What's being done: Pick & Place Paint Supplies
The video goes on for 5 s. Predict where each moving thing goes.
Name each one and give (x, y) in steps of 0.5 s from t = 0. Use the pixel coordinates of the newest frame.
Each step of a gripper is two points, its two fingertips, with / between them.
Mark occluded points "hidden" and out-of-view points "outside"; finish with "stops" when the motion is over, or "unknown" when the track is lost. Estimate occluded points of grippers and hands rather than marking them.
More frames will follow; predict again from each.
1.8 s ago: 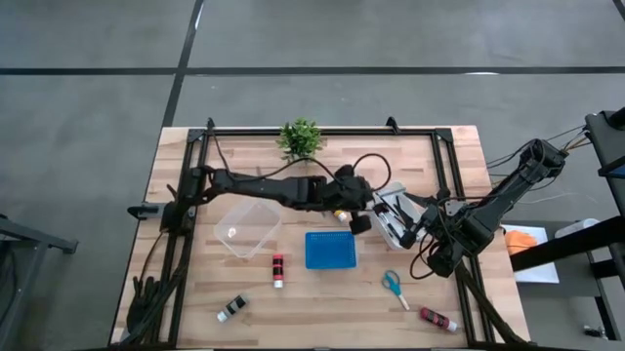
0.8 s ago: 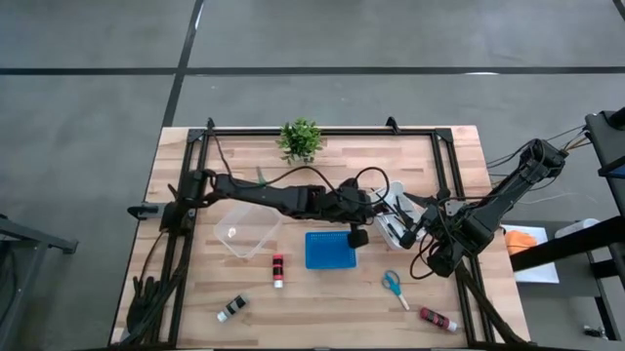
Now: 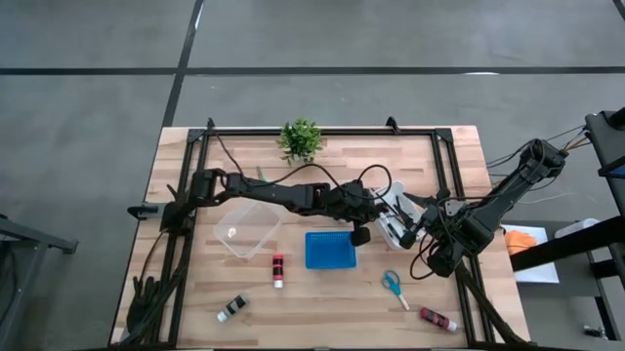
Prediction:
robot's left gripper: (379, 215)/(379, 215) (379, 214)/(379, 214) (379, 215)/(379, 215) (379, 215)/(379, 215) (379, 215)/(379, 215) (379, 212)/(380, 217) (378, 209)/(380, 218) (356, 218)/(357, 227) (334, 210)/(332, 219) (316, 213)/(312, 222) (328, 193)/(322, 208)

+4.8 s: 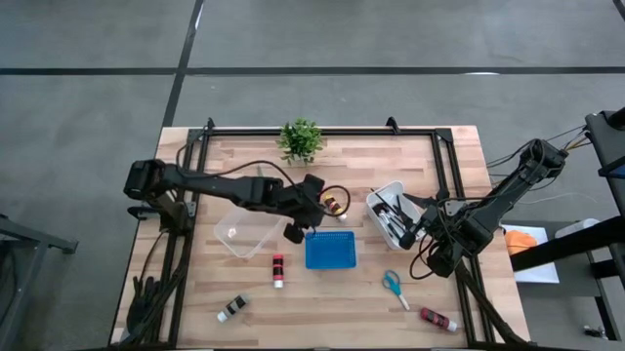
yellow paint bottle: (334, 207) (334, 207) (334, 207) (334, 207) (334, 207) (334, 207) (335, 206) (340, 204) (346, 202) (354, 215) (360, 218)
robot's left gripper: (325, 206)/(321, 216) (333, 179)/(326, 198) (335, 184)/(326, 201) (338, 191)/(327, 206) (337, 193)/(326, 206) (336, 197)/(326, 211) (331, 197)/(321, 210) (329, 201)/(326, 206) (338, 194)/(334, 200) (350, 207)/(345, 214) (357, 204)/(353, 212)
robot's right gripper: (393, 205)/(402, 194) (393, 205)/(402, 194) (393, 205)/(402, 194) (393, 205)/(402, 195) (393, 205)/(402, 195) (393, 205)/(402, 195) (393, 205)/(402, 195) (393, 205)/(402, 195) (389, 210)/(397, 199) (371, 235)/(375, 223) (367, 239)/(370, 226)

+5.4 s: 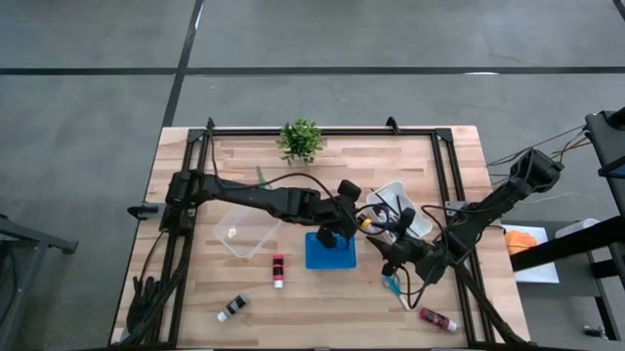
yellow paint bottle: (364, 223) (366, 225) (368, 225) (361, 226) (348, 227) (346, 236) hidden hidden hidden hidden hidden
robot's left gripper: (358, 209)/(354, 216) (358, 210)/(354, 217) (357, 209)/(353, 217) (326, 182)/(318, 202) (269, 170)/(276, 197) (267, 185)/(269, 216) (266, 216)/(256, 249) (264, 230)/(255, 265) stops
robot's right gripper: (366, 236)/(370, 223) (366, 234)/(370, 222) (367, 232)/(369, 225) (366, 234)/(368, 227) (357, 238)/(358, 231) (351, 242)/(351, 234) (350, 249)/(351, 241) (348, 241)/(349, 234) stops

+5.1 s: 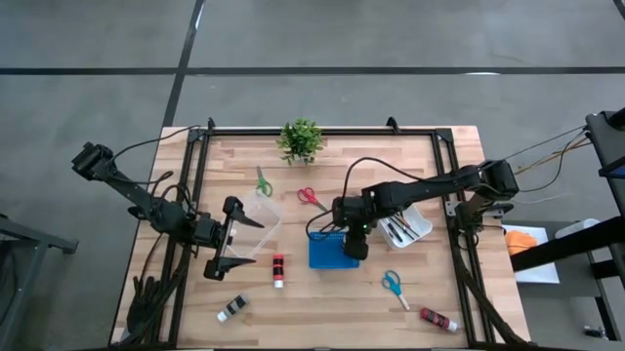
gray paint bottle: (232, 308) (232, 308) (232, 308) (232, 308) (232, 308) (232, 308) hidden hidden (230, 309) (247, 304) (276, 295)
robot's left gripper: (264, 228)/(256, 262) (265, 229)/(256, 263) (262, 260)/(244, 292) (267, 271)/(260, 294) (220, 301)/(223, 319) (223, 298)/(230, 314) (232, 294)/(239, 309) (240, 294)/(247, 309) (242, 295)/(250, 310) (248, 300)/(251, 306) (283, 296)/(284, 307)
robot's right gripper: (348, 242)/(349, 235) (338, 245)/(340, 231) (327, 258)/(326, 242) (331, 267)/(328, 250) (333, 274)/(331, 257) (334, 275)/(331, 258) (333, 274)/(330, 256) (333, 274)/(330, 256) (333, 275)/(330, 258) (334, 278)/(331, 260) (341, 292)/(335, 274)

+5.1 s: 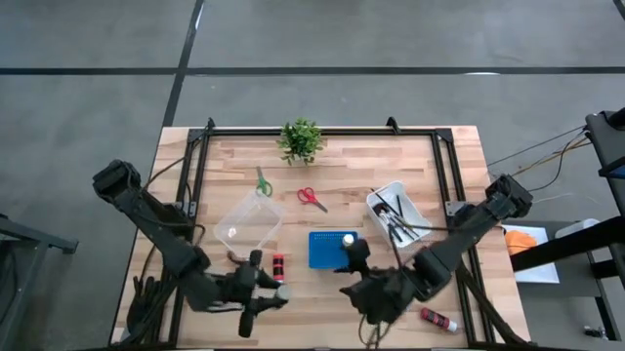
gray paint bottle: (281, 293) (299, 264) (315, 240) (321, 239) (321, 240) (315, 253) (308, 277) (307, 297) (310, 313) stops
robot's left gripper: (289, 290)/(288, 302) (297, 249)/(294, 262) (317, 225)/(314, 234) (322, 221)/(319, 230) (322, 223)/(317, 232) (319, 235)/(313, 245) (306, 273)/(296, 286) (310, 304)/(300, 315) (317, 315)/(306, 325) stops
robot's right gripper: (340, 289)/(335, 272) (345, 264)/(347, 252) (347, 253)/(349, 247) (339, 261)/(341, 254) (326, 261)/(329, 253) (328, 264)/(333, 257) (330, 276)/(336, 266) (332, 296)/(335, 282) (326, 304)/(325, 286) (328, 315)/(324, 297) (328, 317)/(323, 299)

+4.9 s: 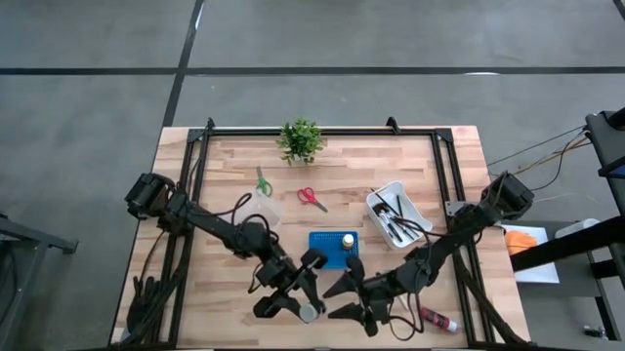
gray paint bottle: (311, 312) (310, 314) (310, 313) (307, 315) (306, 319) (305, 313) (300, 296) hidden hidden hidden (298, 280)
robot's left gripper: (318, 313)/(308, 323) (318, 313)/(308, 323) (320, 313)/(309, 322) (315, 319)/(303, 328) (312, 321)/(300, 329) (320, 325)/(309, 334) (305, 279)/(304, 290) (311, 280)/(310, 290) (314, 280)/(312, 295) (294, 274)/(291, 294) (291, 273)/(290, 283)
robot's right gripper: (328, 317)/(323, 298) (333, 327)/(326, 309) (333, 327)/(326, 310) (329, 320)/(322, 302) (334, 326)/(324, 308) (349, 332)/(339, 314) (350, 324)/(343, 305) stops

